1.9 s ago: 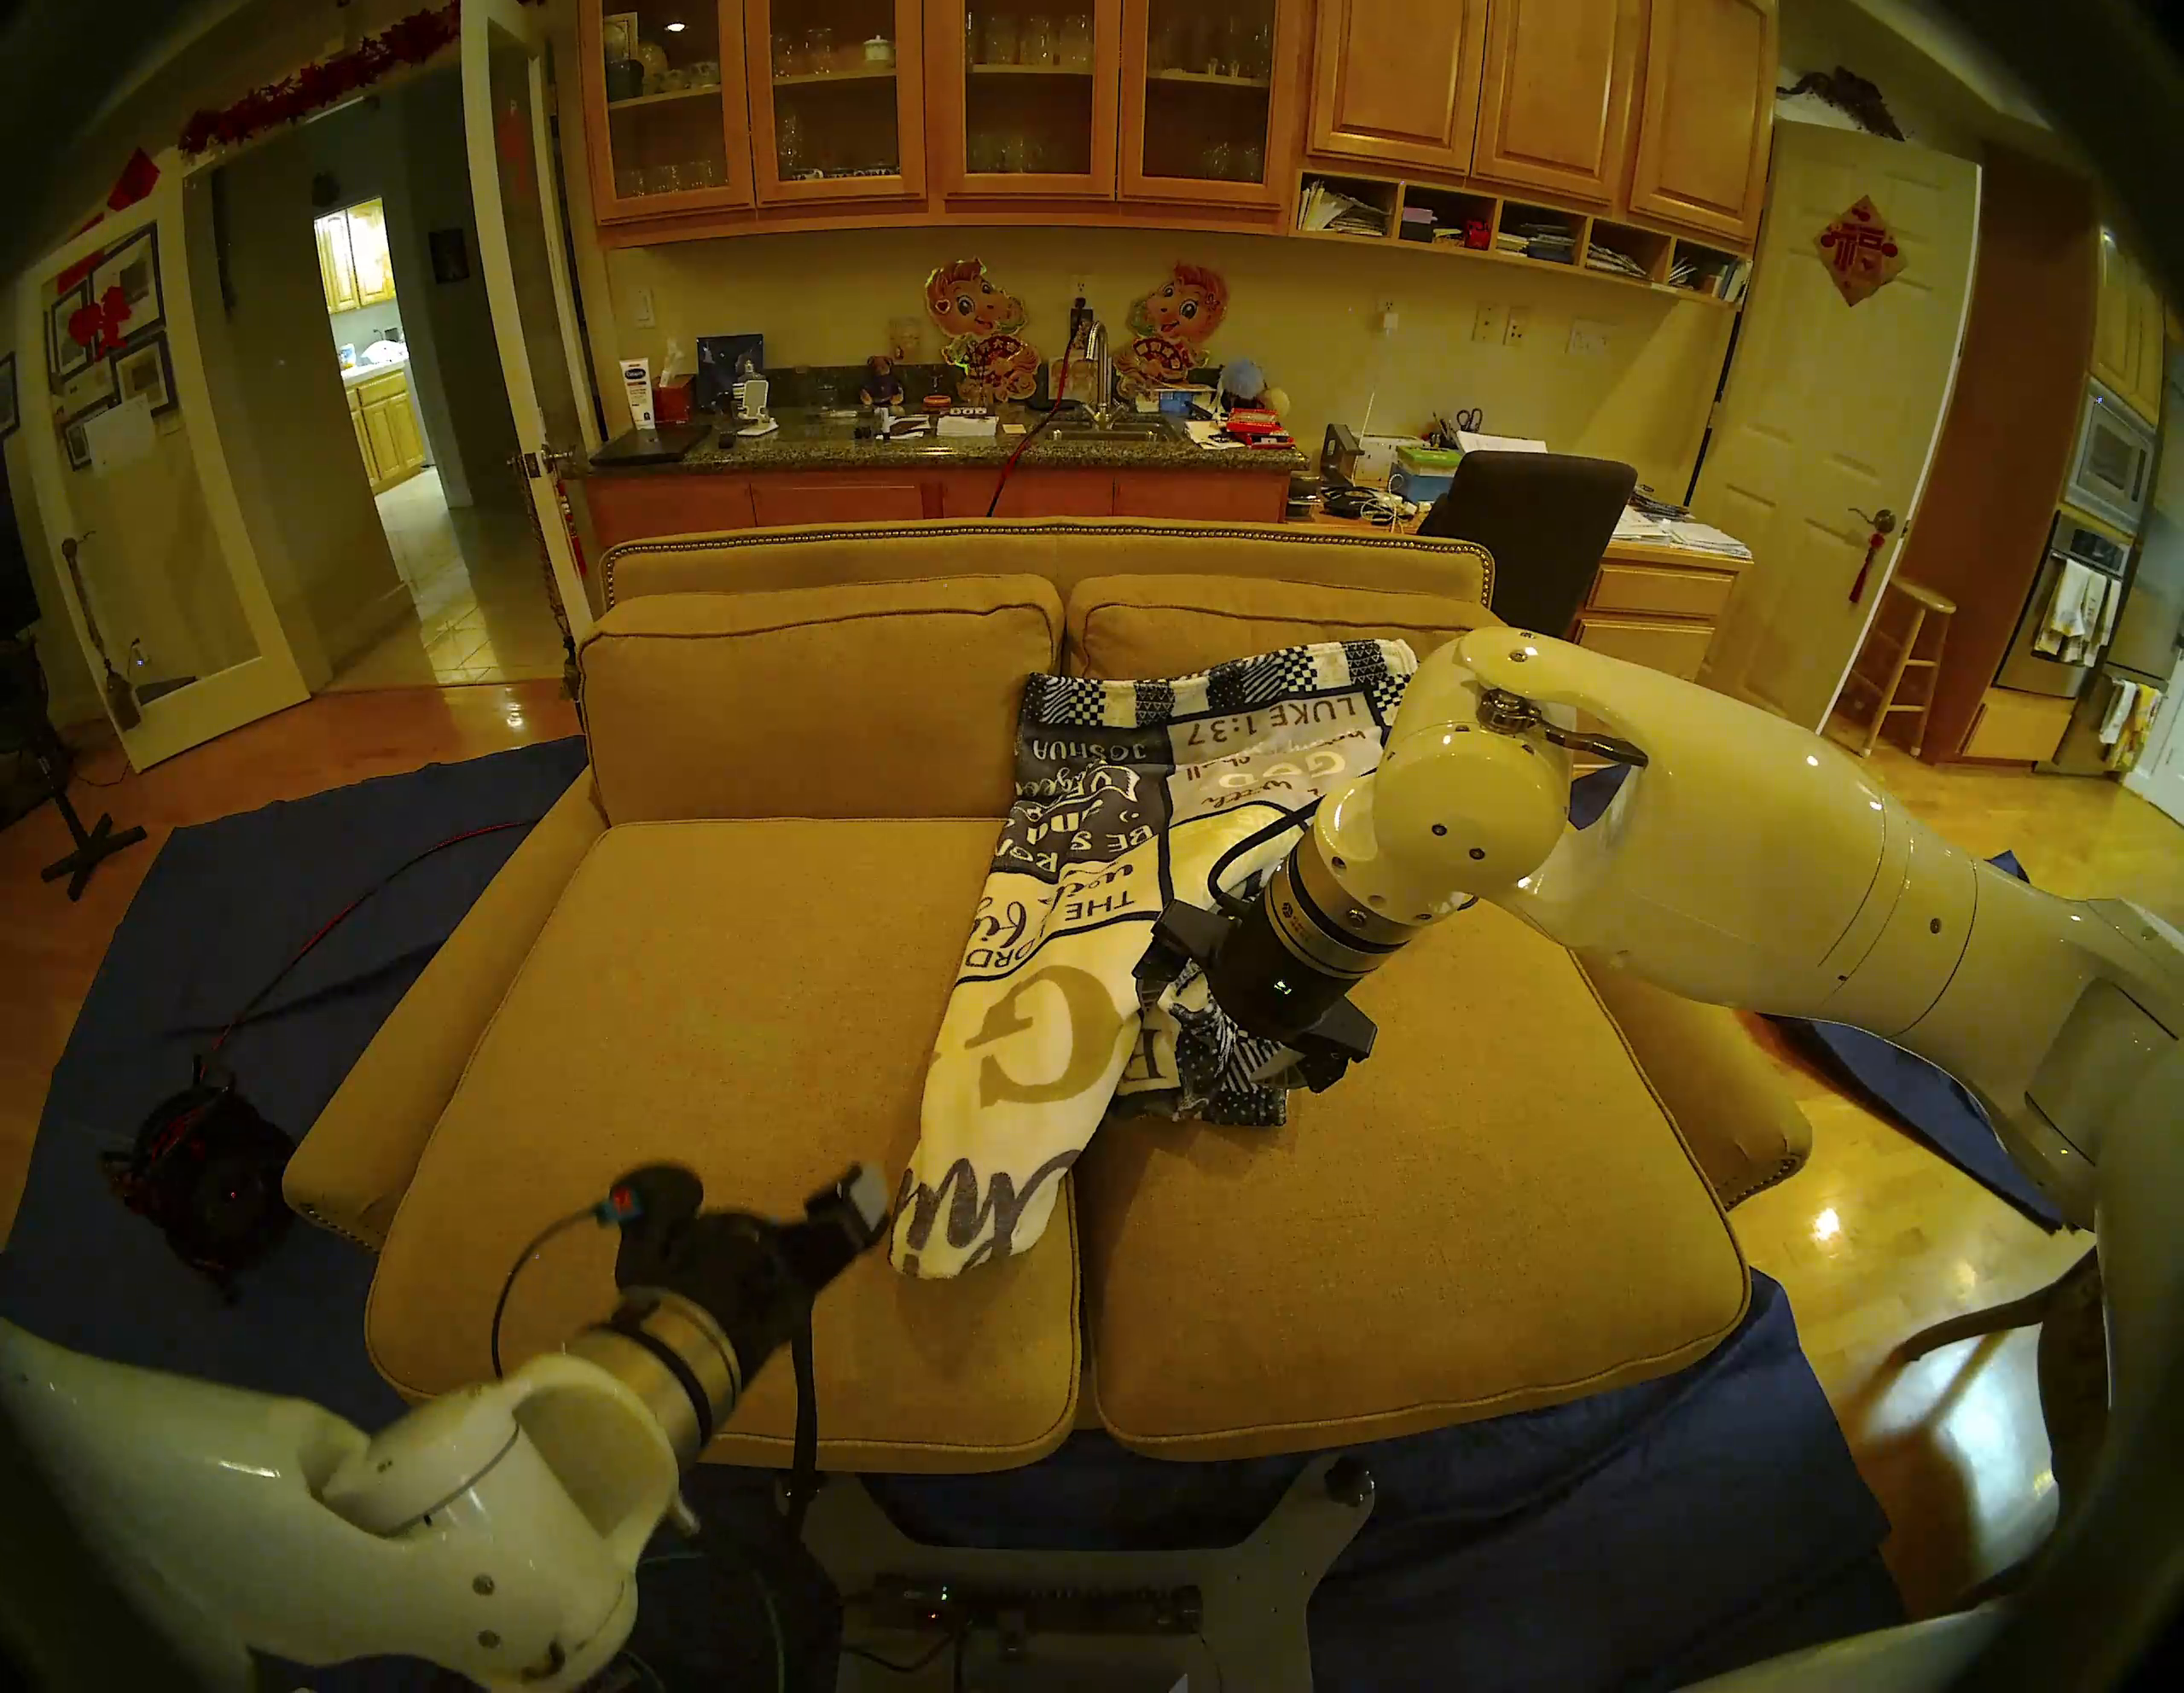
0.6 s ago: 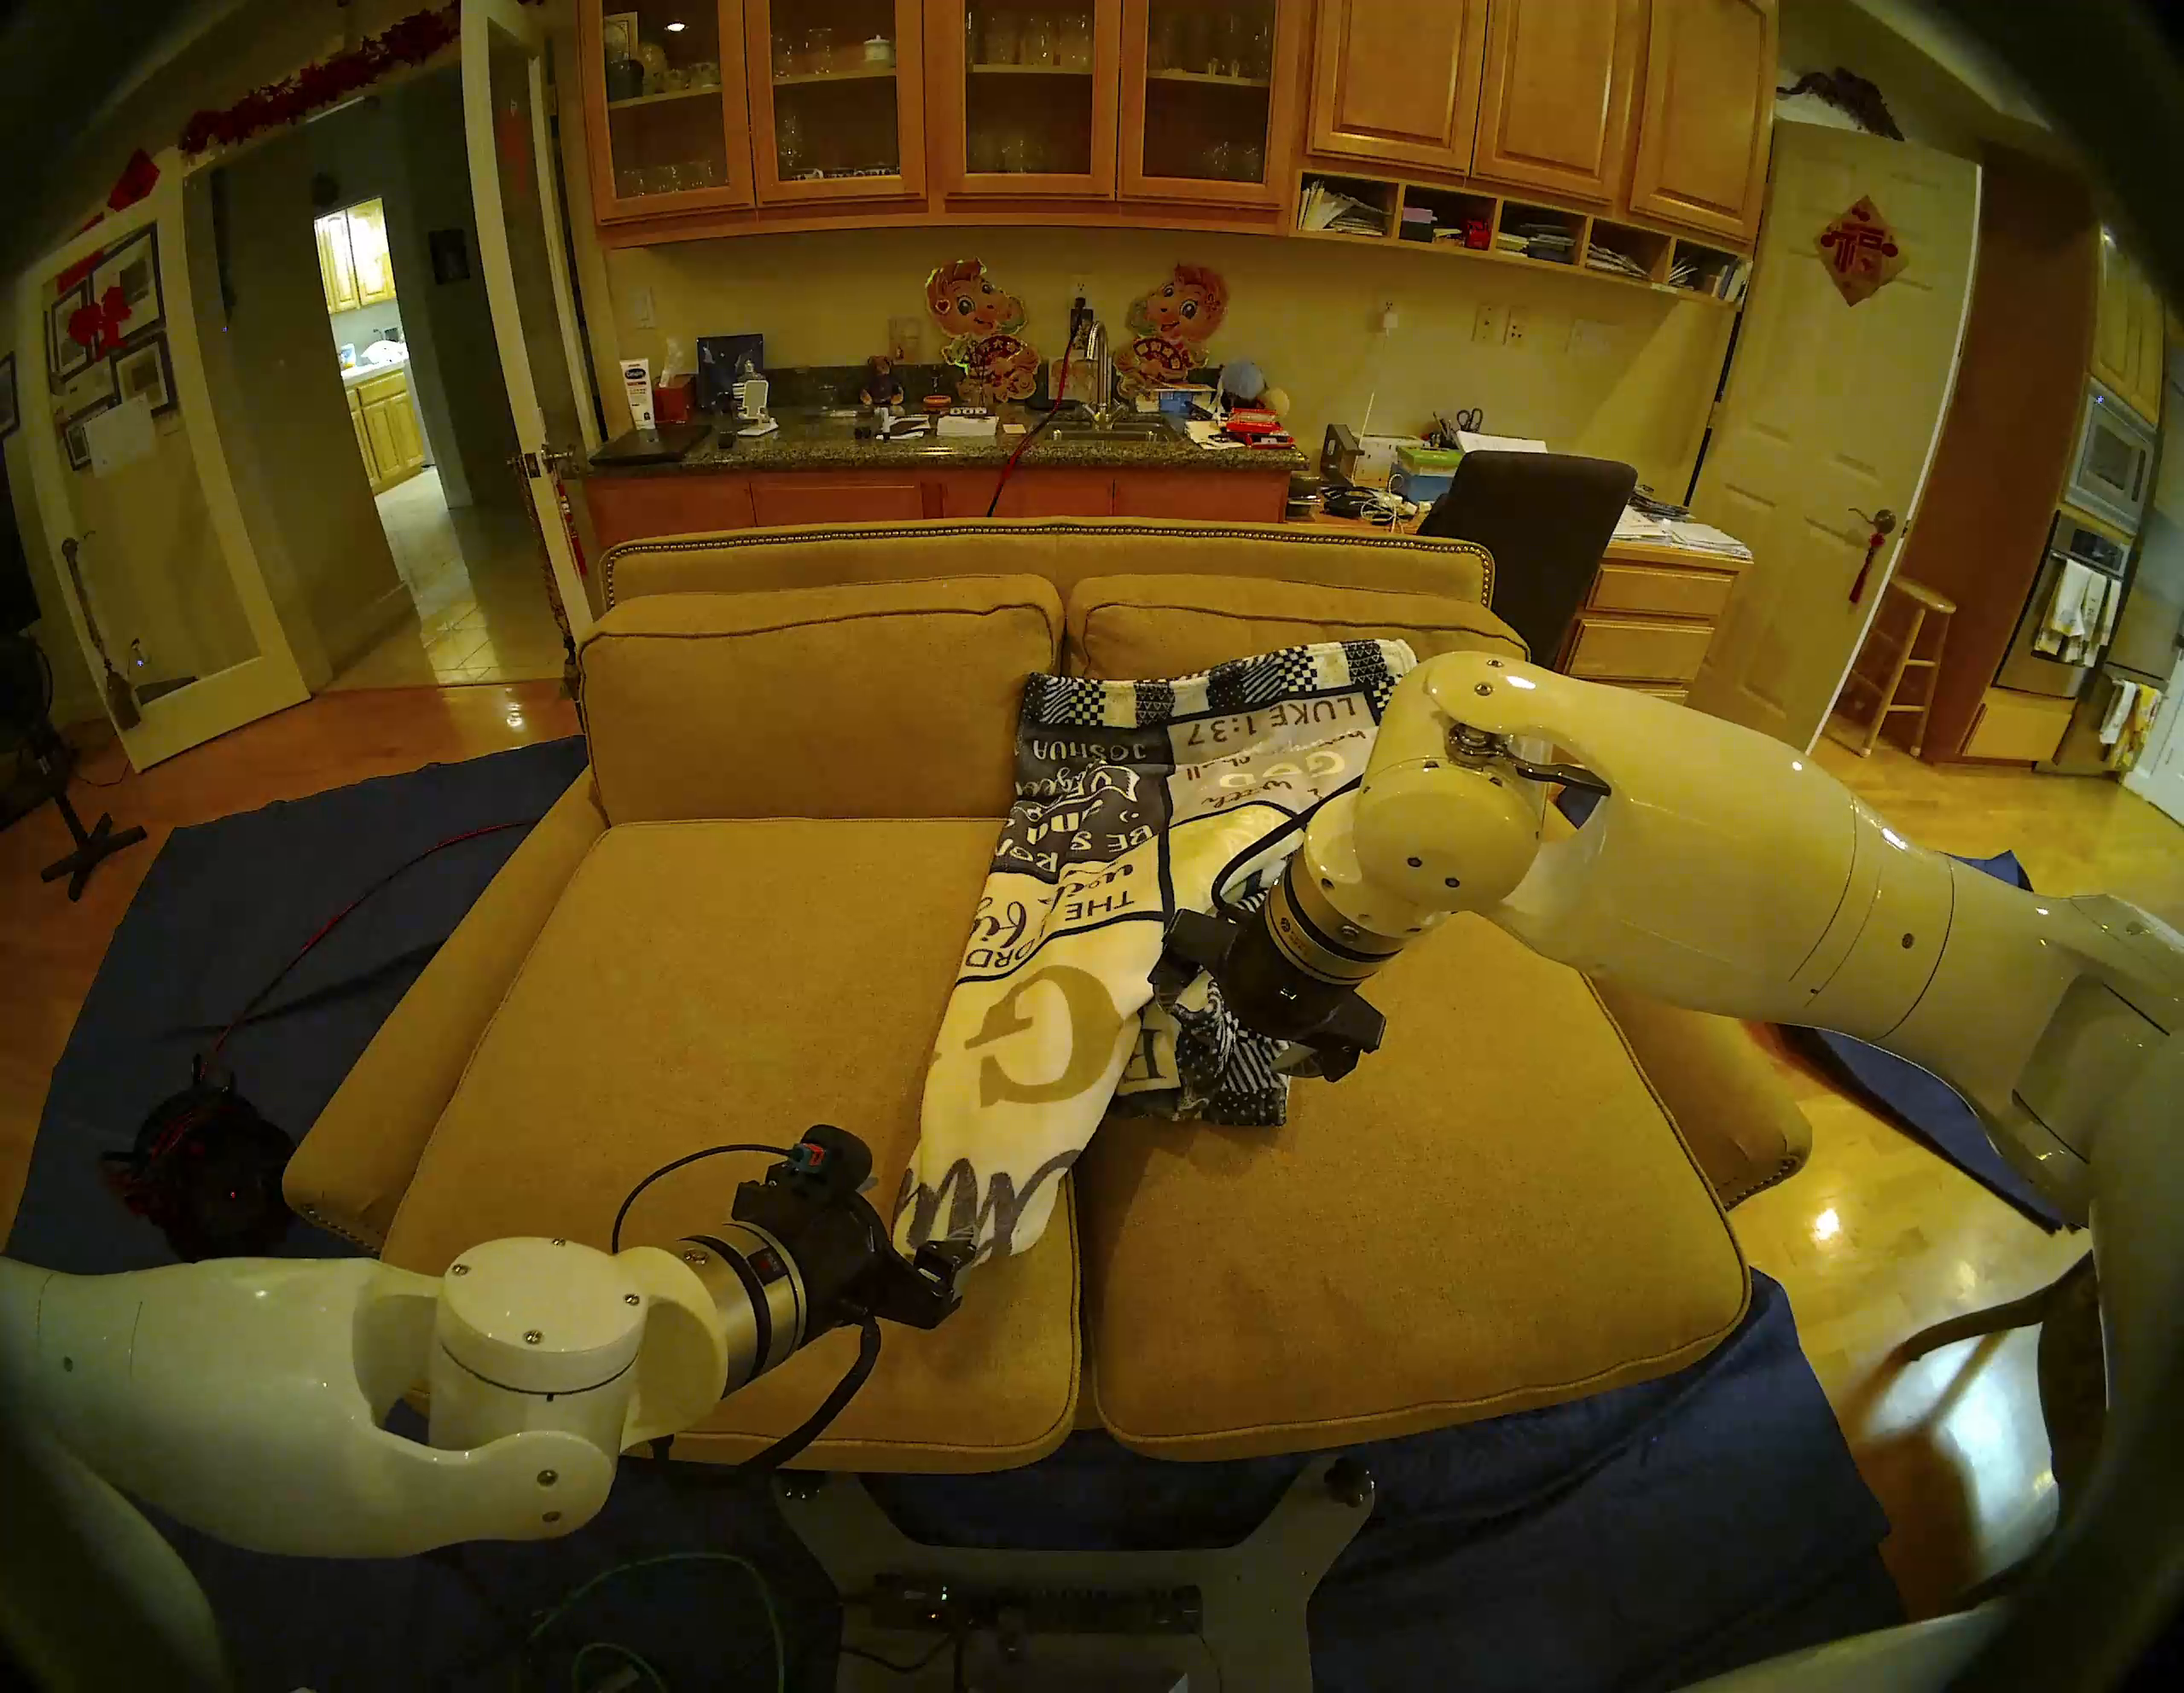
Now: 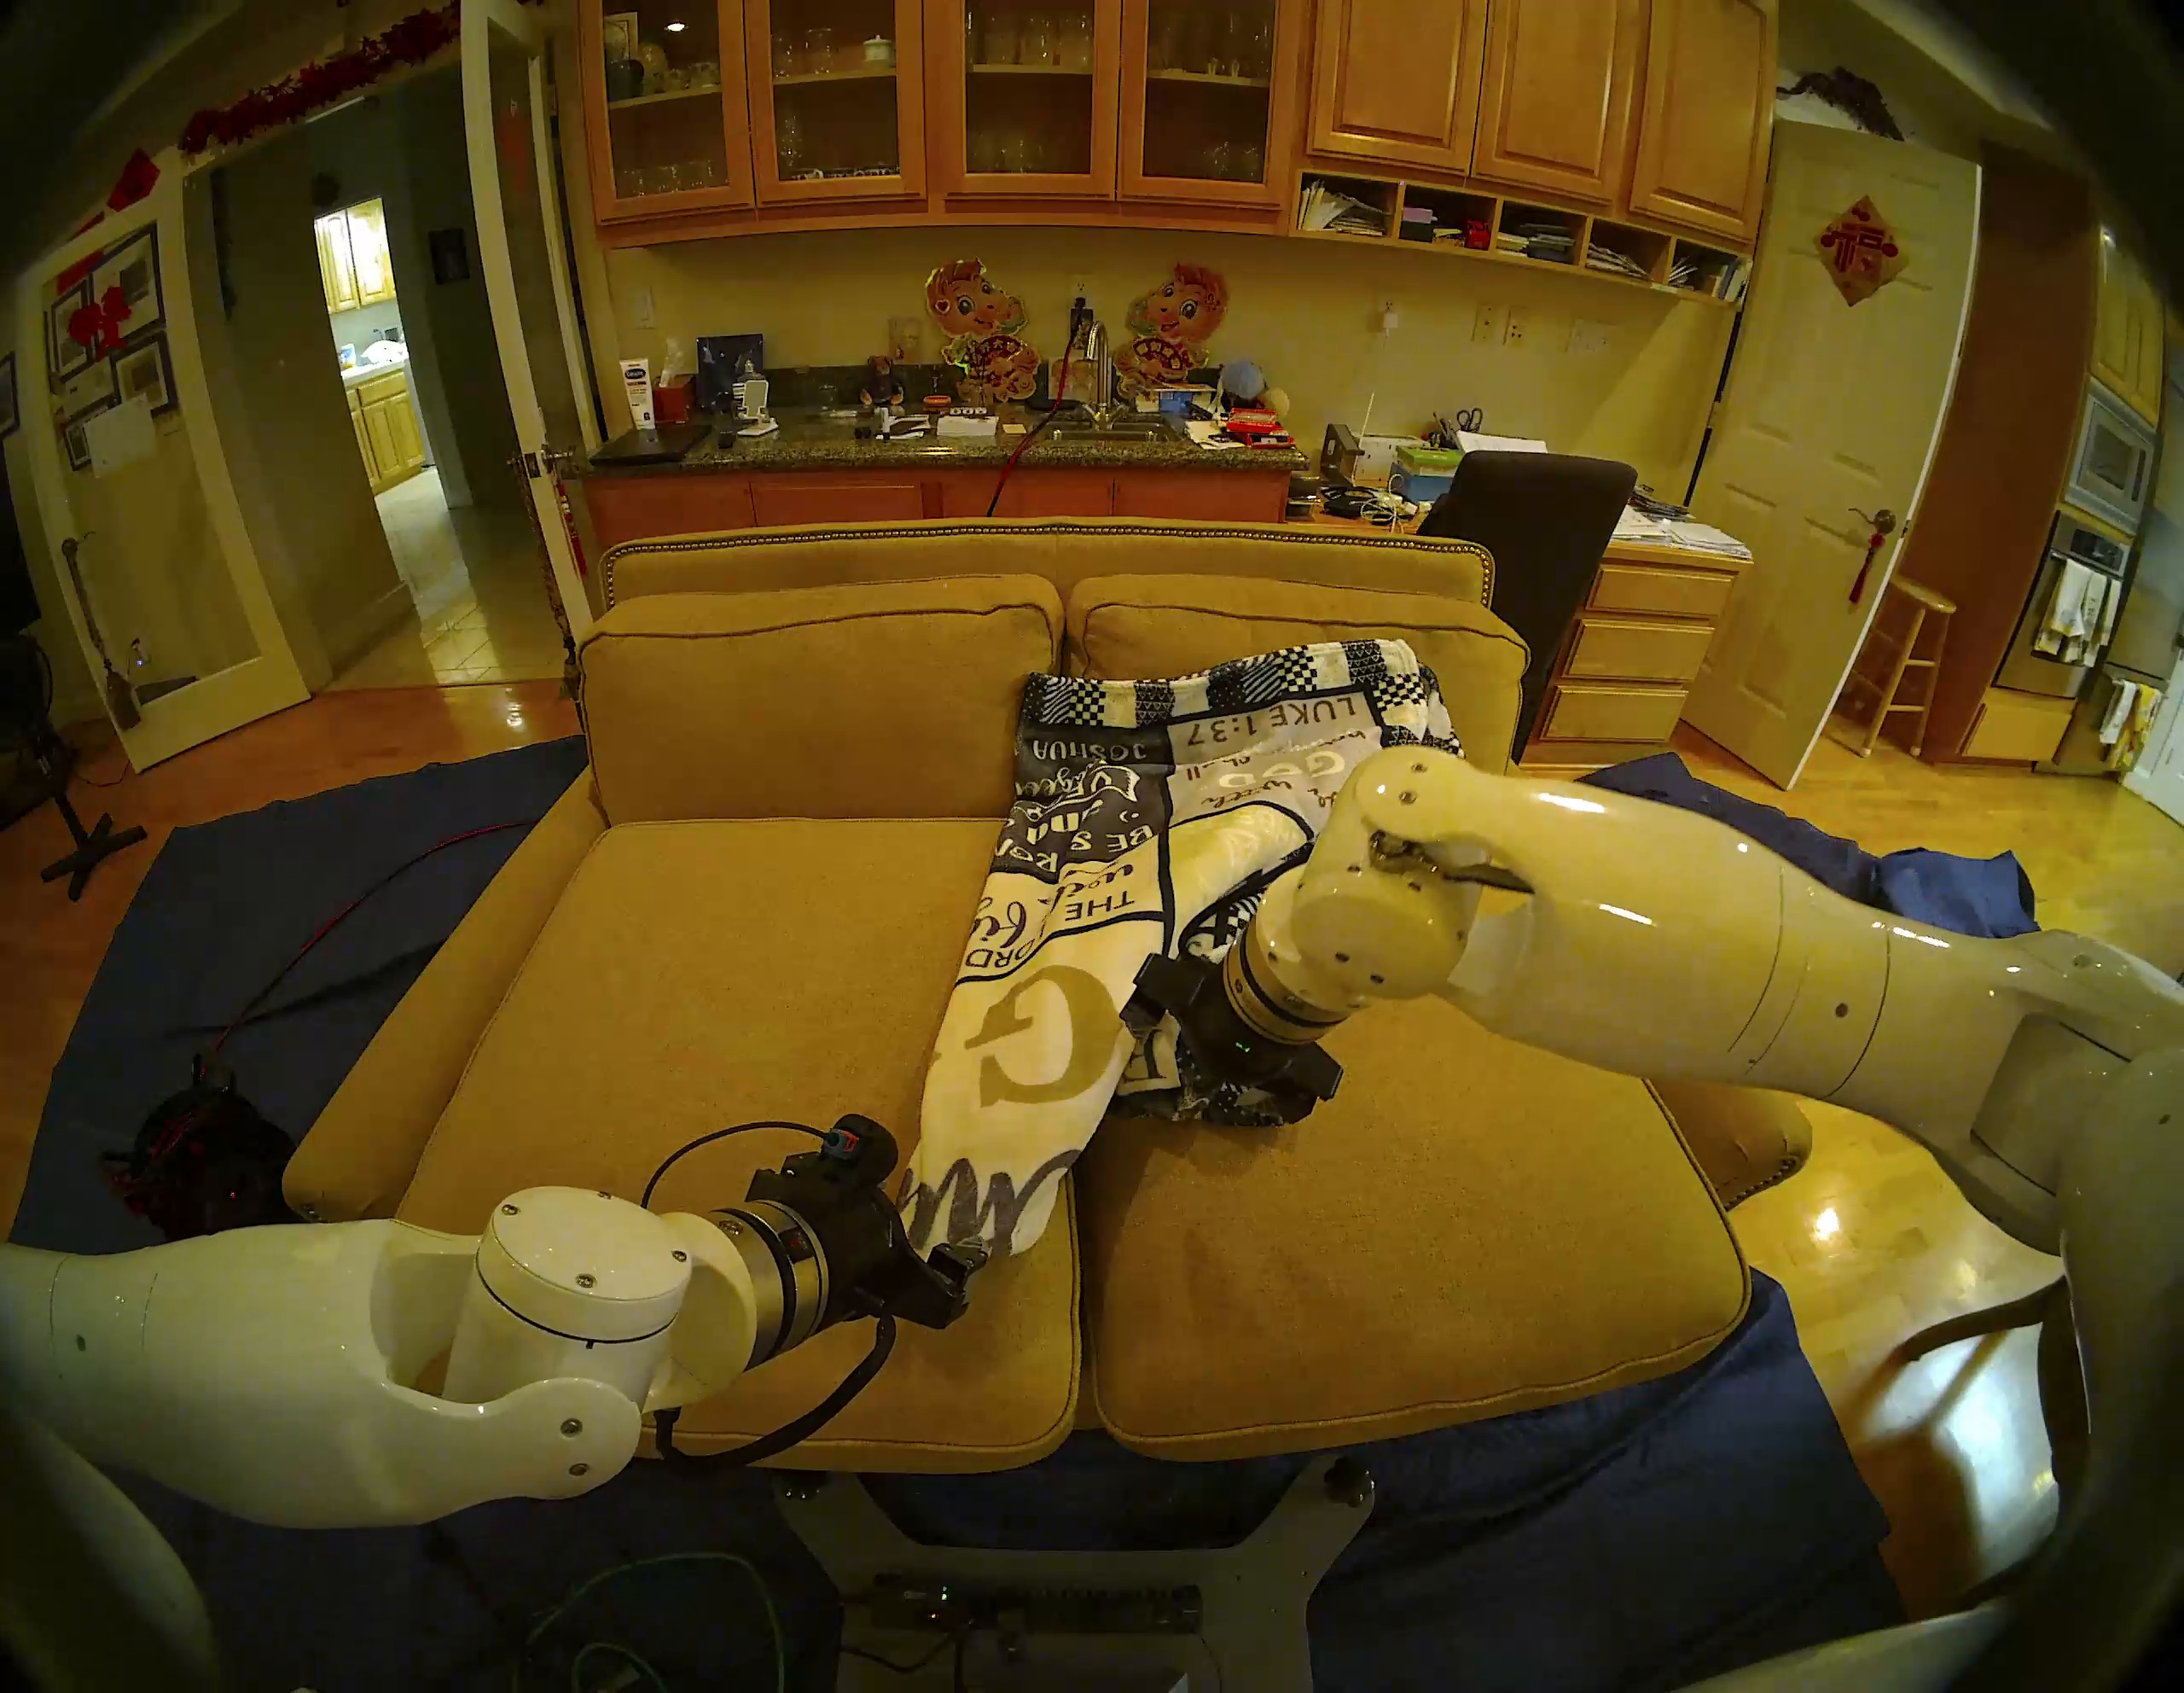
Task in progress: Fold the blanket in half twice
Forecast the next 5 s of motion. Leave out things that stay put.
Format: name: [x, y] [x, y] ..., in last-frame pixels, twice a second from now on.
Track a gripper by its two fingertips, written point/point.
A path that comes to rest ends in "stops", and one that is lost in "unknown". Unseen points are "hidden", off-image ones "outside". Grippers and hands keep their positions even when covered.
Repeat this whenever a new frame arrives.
robot's left gripper: [853, 1189]/[949, 1247] [866, 1190]/[960, 1250] [874, 1218]/[967, 1279] [878, 1219]/[972, 1281] [867, 1222]/[961, 1285] stops
robot's right gripper: [1254, 1084]/[1161, 1025] [1232, 1082]/[1150, 1015] [1234, 1047]/[1155, 979] [1261, 1039]/[1183, 974] [1221, 1020]/[1219, 1018] [1302, 1040]/[1299, 1039] [1331, 1120]/[1256, 1073] [1340, 1080]/[1255, 1021] [1322, 1069]/[1234, 1012] [1321, 1087]/[1229, 1041] [1304, 1095]/[1212, 1051]

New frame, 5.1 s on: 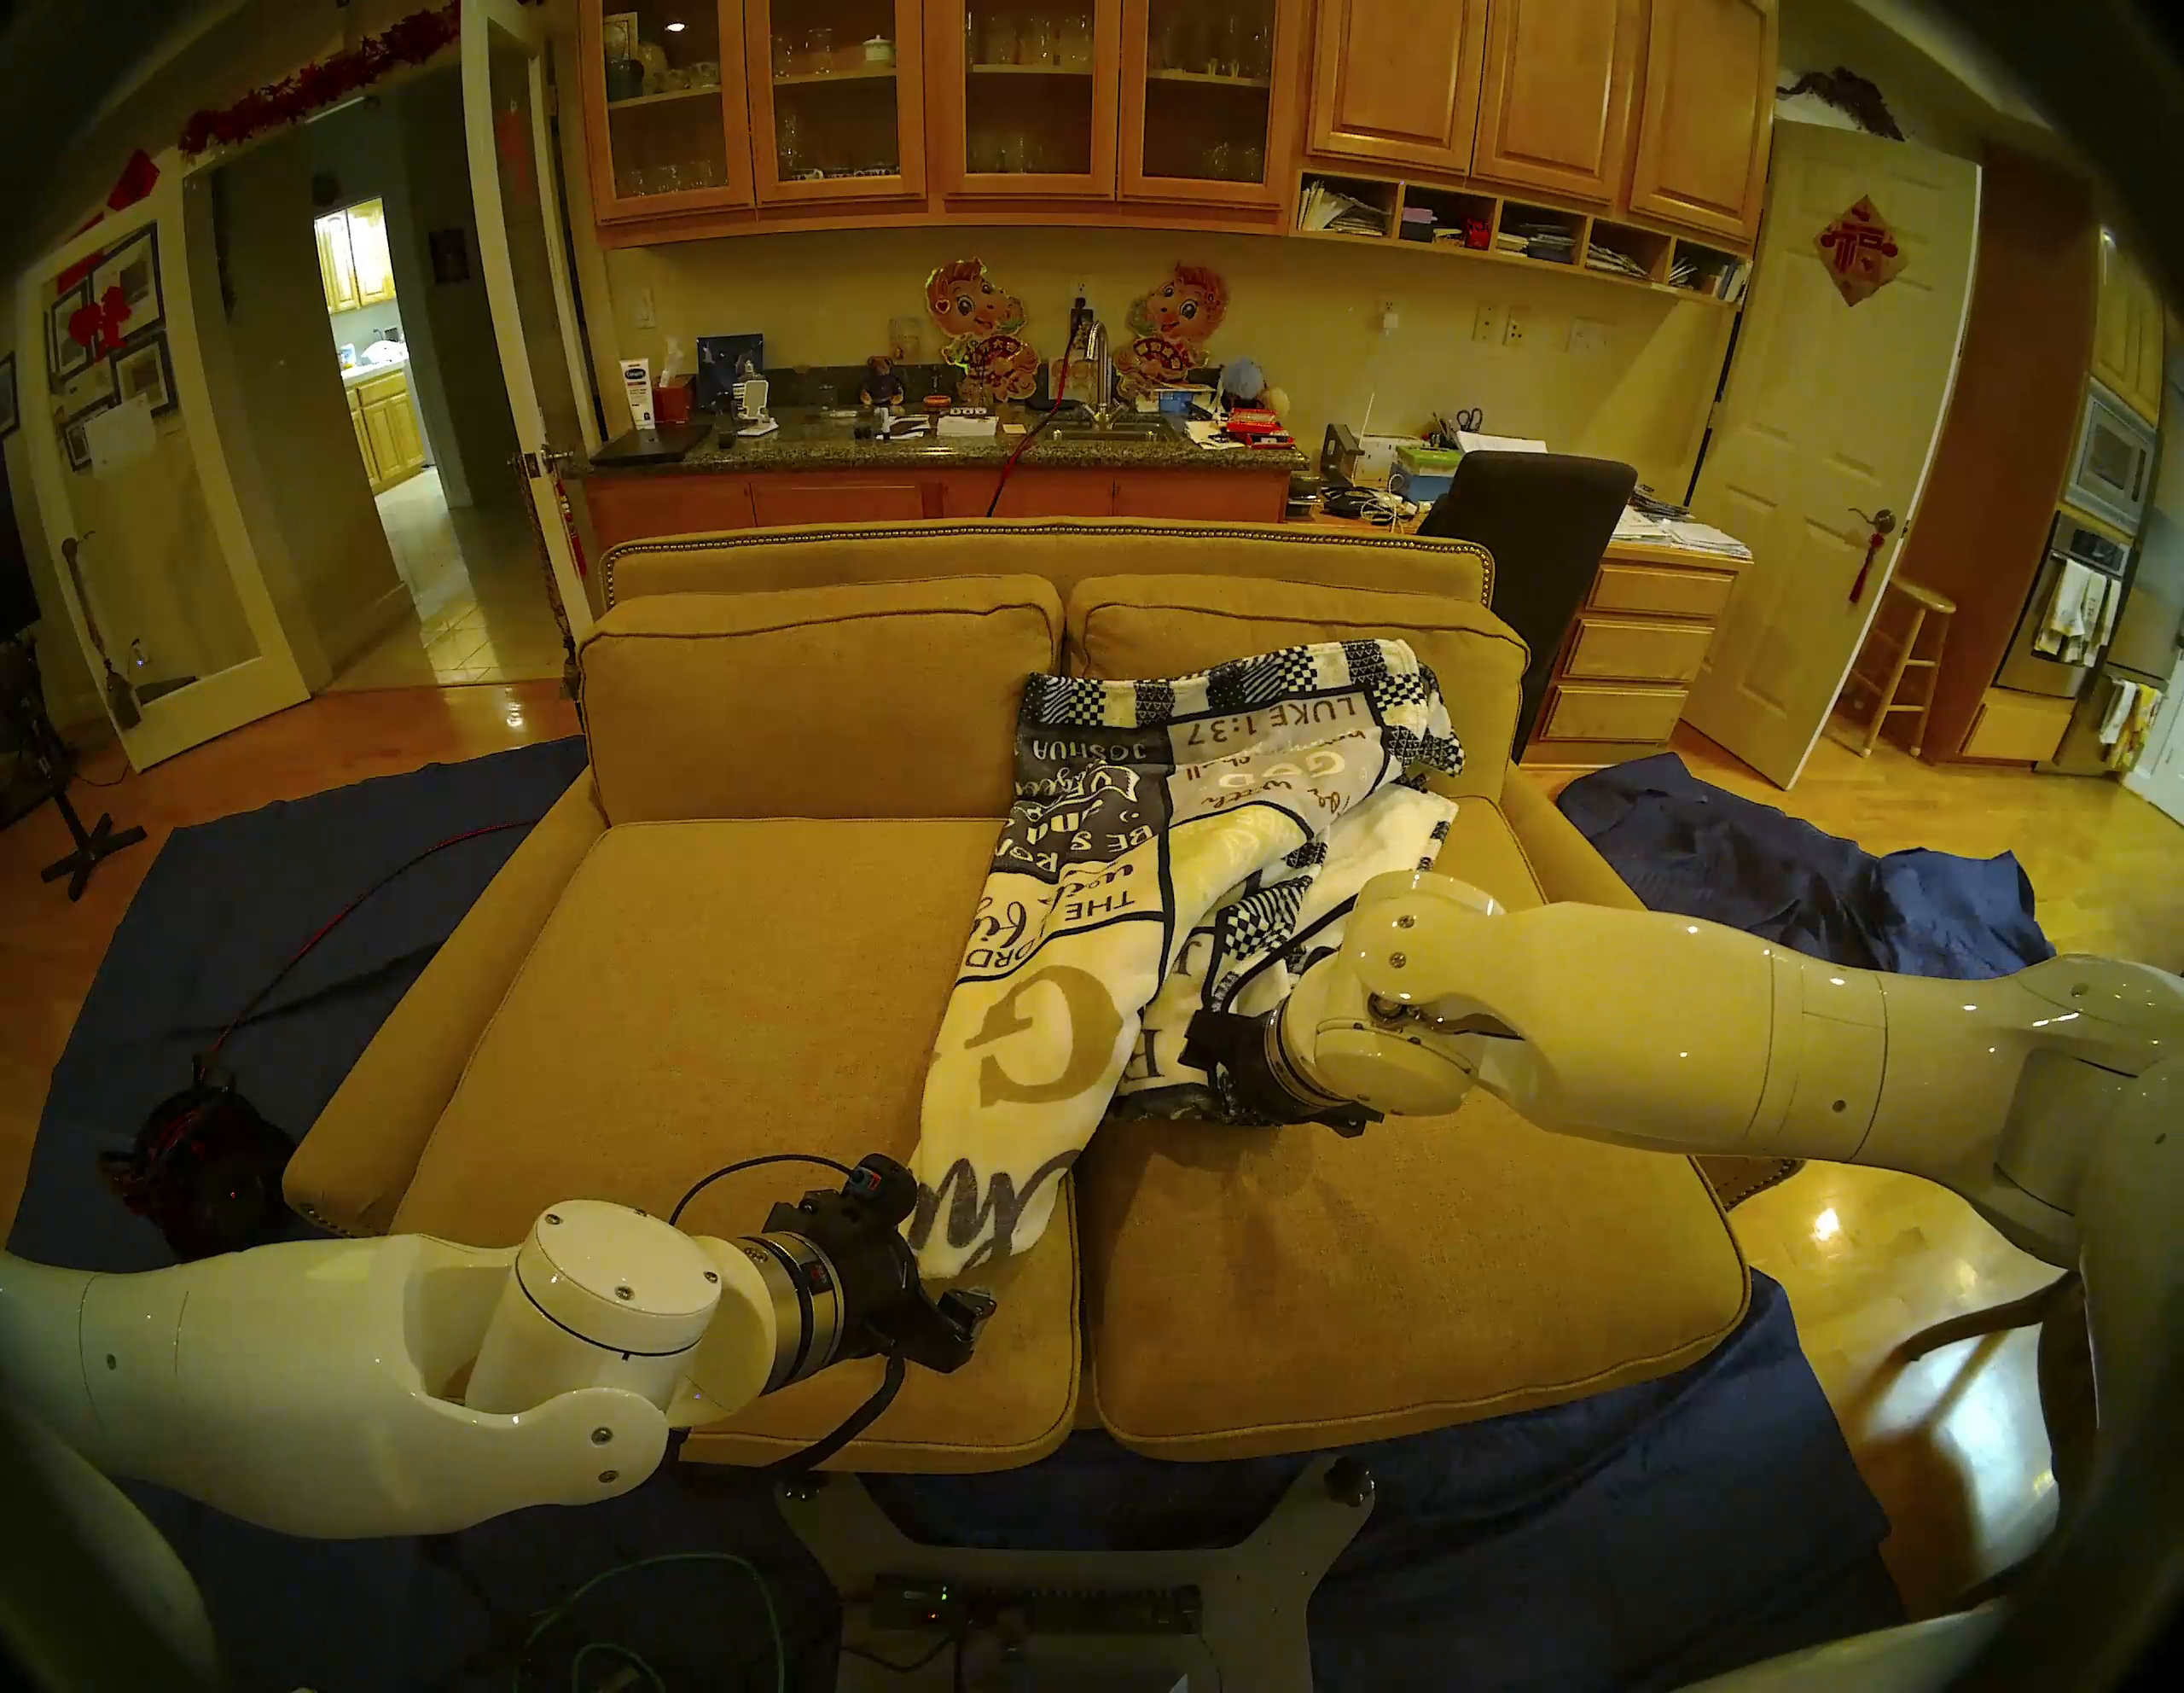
black and white lettered blanket: [1174, 911] [1174, 911] [1174, 911] [1174, 911] [1174, 911] [1182, 924] [1201, 951] [1223, 980] [1238, 999] stops
robot's left gripper: [867, 1229]/[957, 1293] [860, 1235]/[952, 1300] [864, 1243]/[956, 1309] [867, 1245]/[960, 1312] [871, 1243]/[964, 1310] [871, 1230]/[961, 1300] [866, 1207]/[953, 1275] [881, 1203]/[965, 1273] [895, 1214]/[975, 1286] [919, 1226]/[1000, 1295] [903, 1241]/[995, 1295]
robot's right gripper: [1307, 1100]/[1216, 1058] [1297, 1119]/[1209, 1075] [1296, 1130]/[1214, 1081] [1292, 1130]/[1214, 1077] [1258, 1088]/[1238, 1073] [1331, 1080]/[1325, 1076] [1458, 1118]/[1451, 1114] [1575, 1142]/[1568, 1138] [1634, 1164]/[1626, 1161] stops

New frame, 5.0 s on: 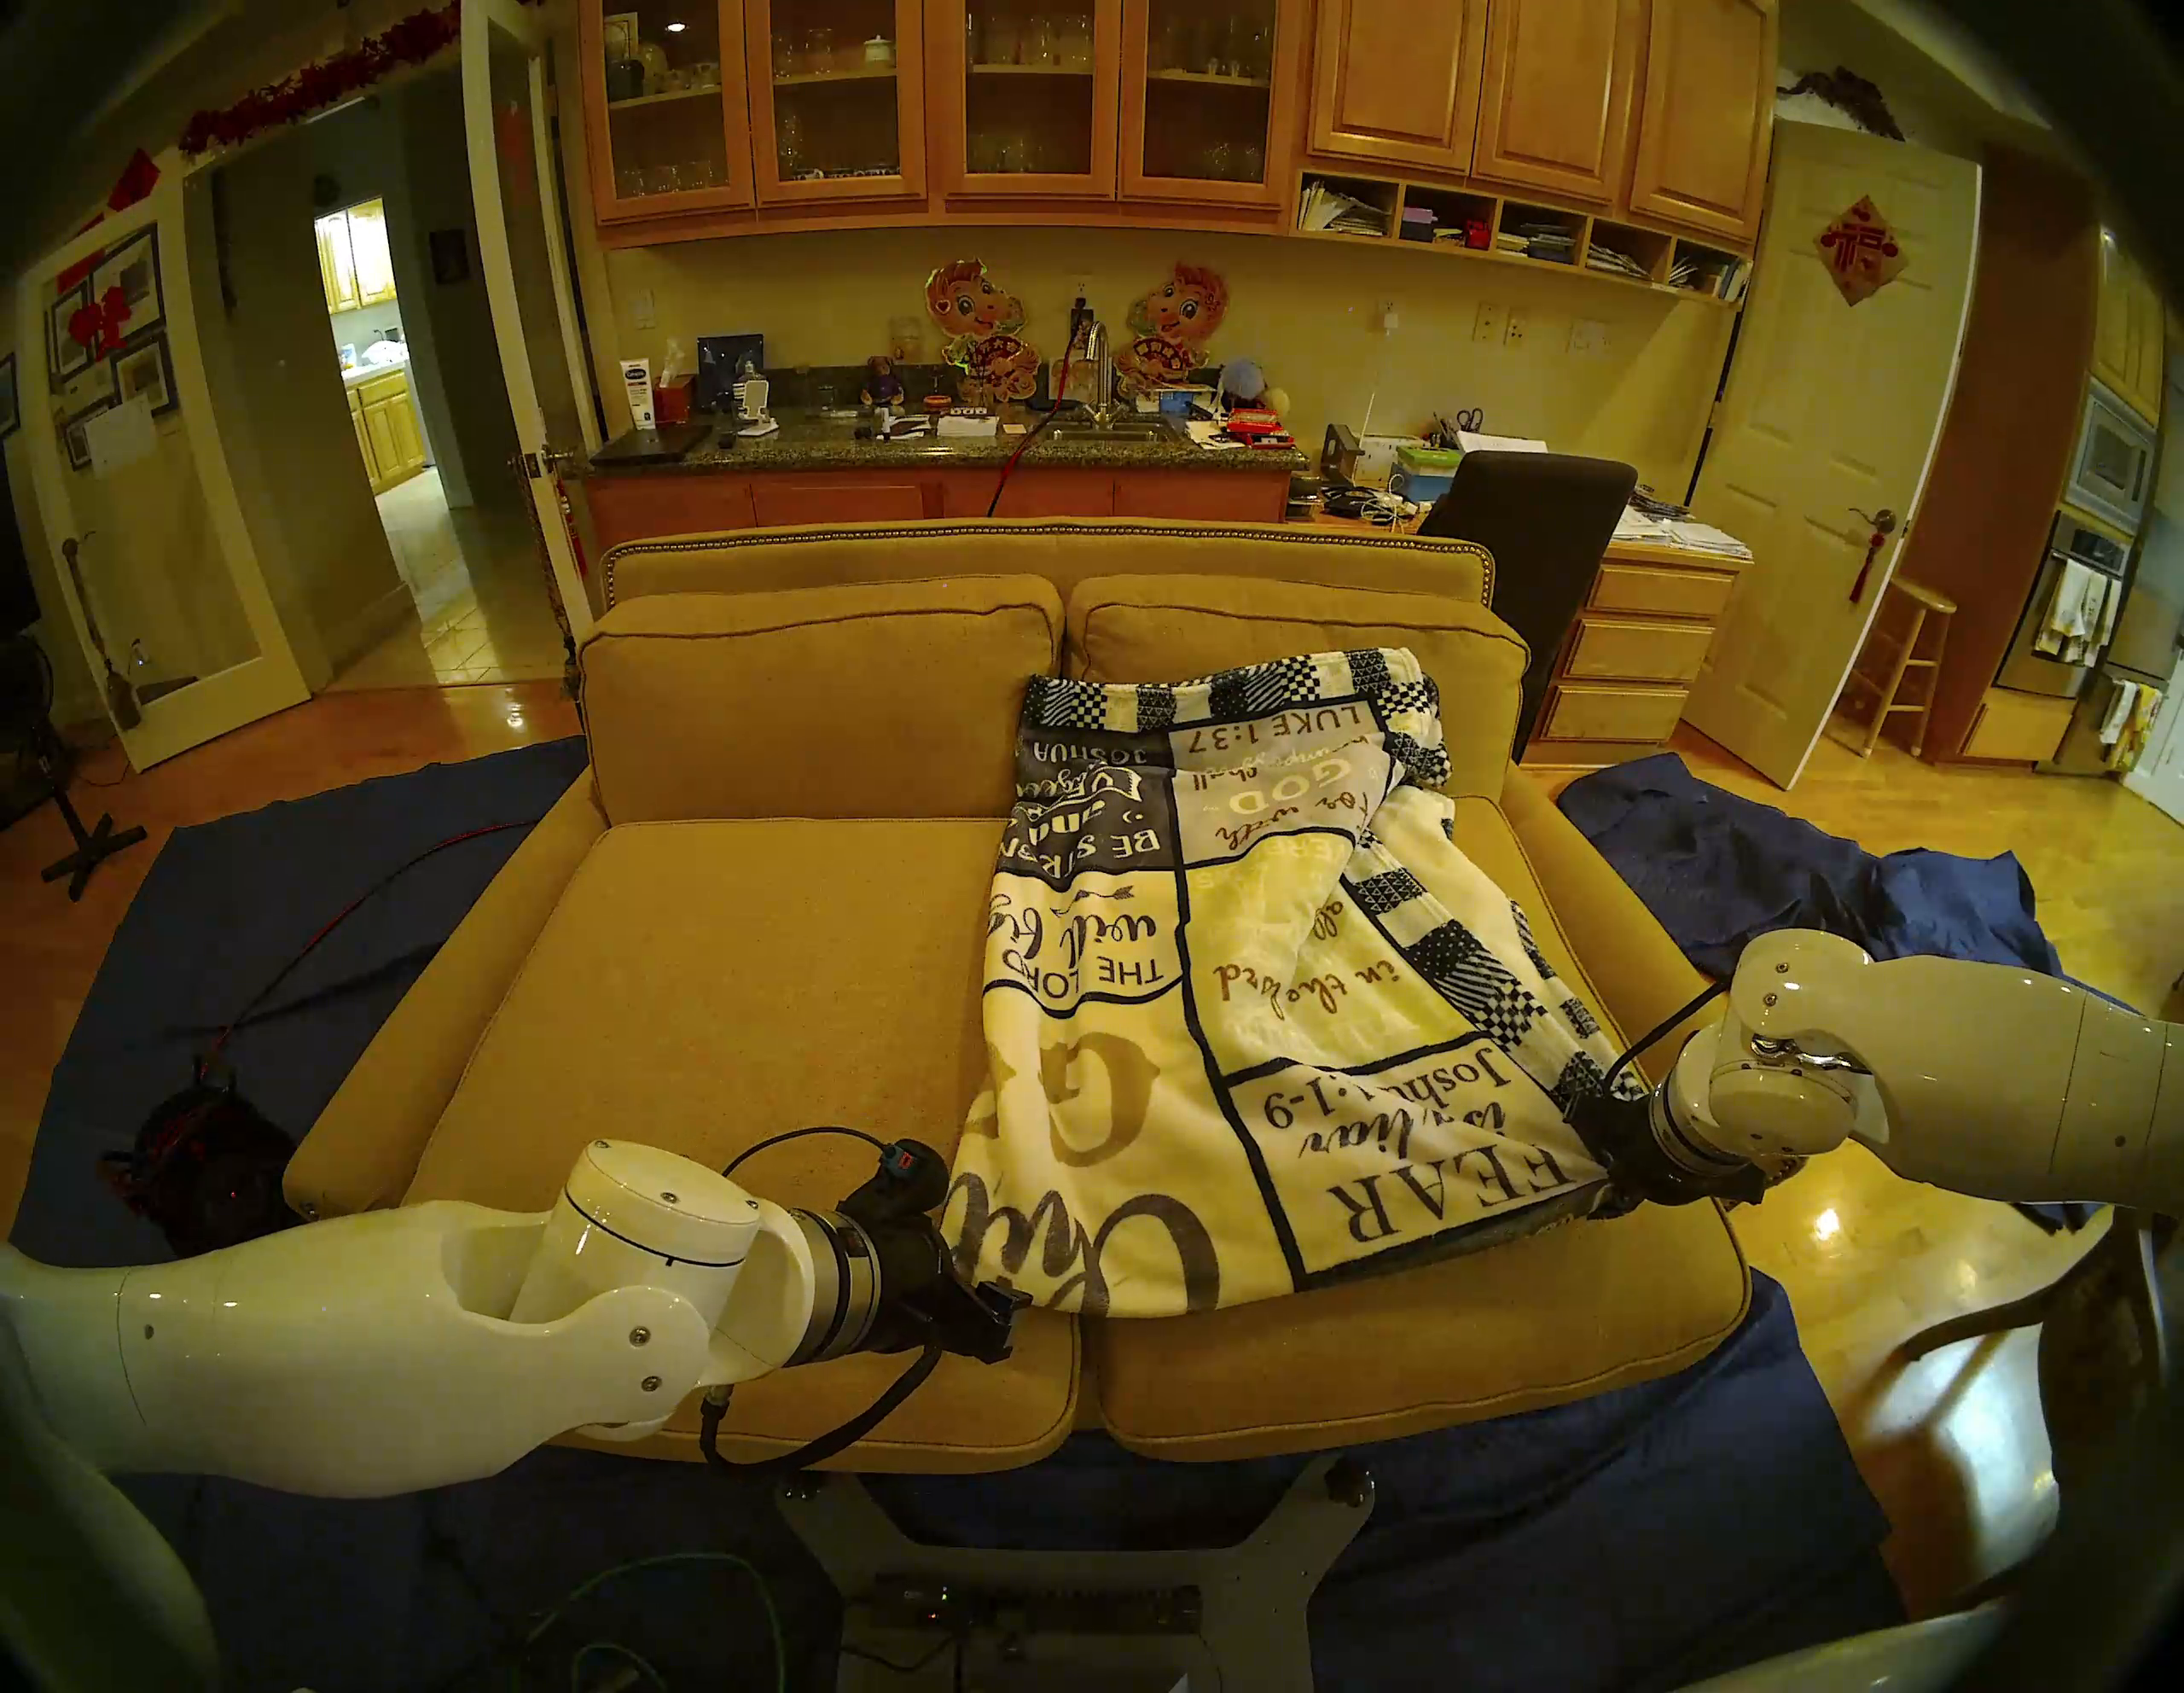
robot's left gripper: [903, 1241]/[995, 1295] [876, 1266]/[971, 1313] [856, 1259]/[949, 1307] [856, 1257]/[948, 1306] [846, 1236]/[941, 1276] [843, 1220]/[933, 1256] [883, 1191]/[968, 1224] [916, 1216]/[995, 1238] [951, 1240]/[972, 1244] [961, 1252]/[964, 1253] [967, 1252]/[970, 1252]
robot's right gripper: [1645, 1175]/[1639, 1172] [1642, 1175]/[1635, 1172] [1672, 1196]/[1613, 1170] [1694, 1200]/[1597, 1153] [1684, 1195]/[1589, 1146] [1679, 1192]/[1584, 1143] [1680, 1190]/[1584, 1141] [1674, 1178]/[1579, 1128] [1644, 1126]/[1553, 1071] [1637, 1111]/[1546, 1055] [1675, 1107]/[1589, 1047]

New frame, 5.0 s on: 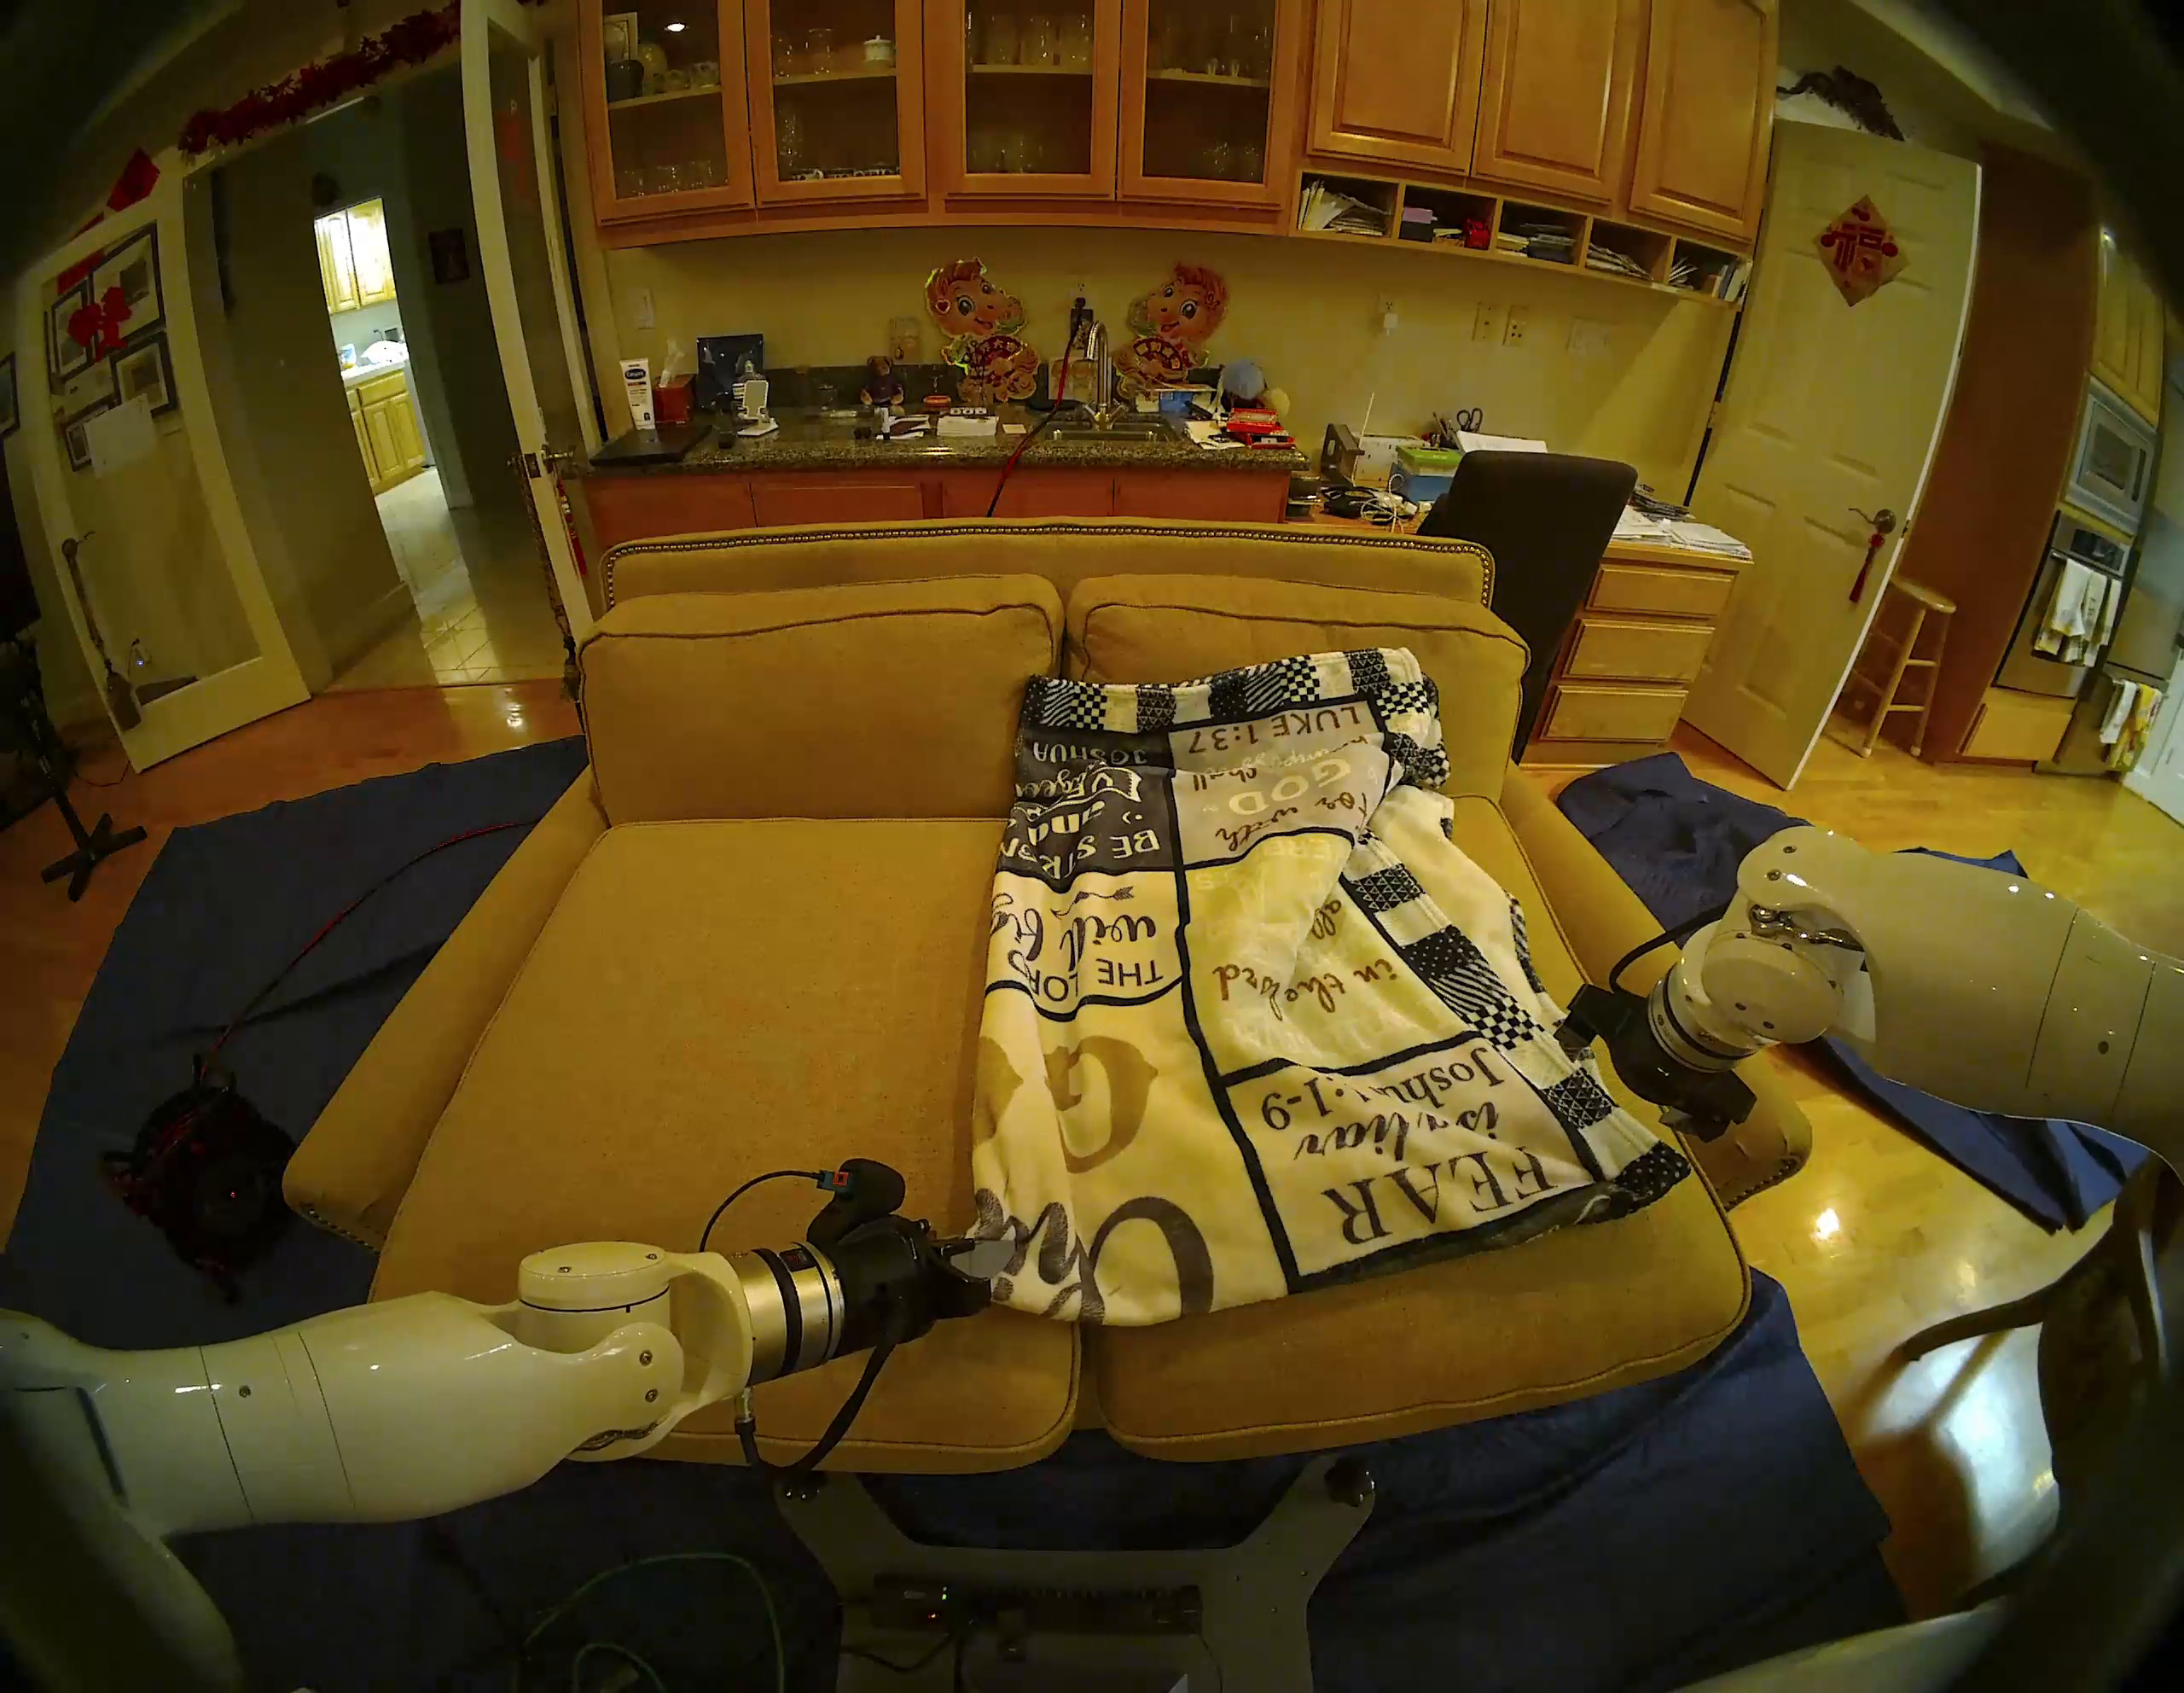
robot's left gripper: [967, 1252]/[970, 1252] [971, 1251]/[974, 1252] [970, 1249]/[973, 1249] [966, 1248]/[969, 1249] [966, 1247]/[969, 1247] [980, 1246]/[982, 1247] [976, 1230]/[979, 1231] [924, 1255]/[927, 1257] [858, 1283]/[862, 1284] [854, 1296]/[859, 1297] [860, 1279]/[865, 1280]
robot's right gripper: [1675, 1107]/[1589, 1047] [1730, 1130]/[1644, 1070] [1705, 1167]/[1620, 1107] [1674, 1181]/[1595, 1120] [1642, 1183]/[1569, 1122] [1570, 1134]/[1564, 1130] [1594, 1069]/[1587, 1065] [1647, 1048]/[1641, 1043] [1704, 1056]/[1698, 1051] [1722, 1045]/[1716, 1041] [1714, 988]/[1708, 984]

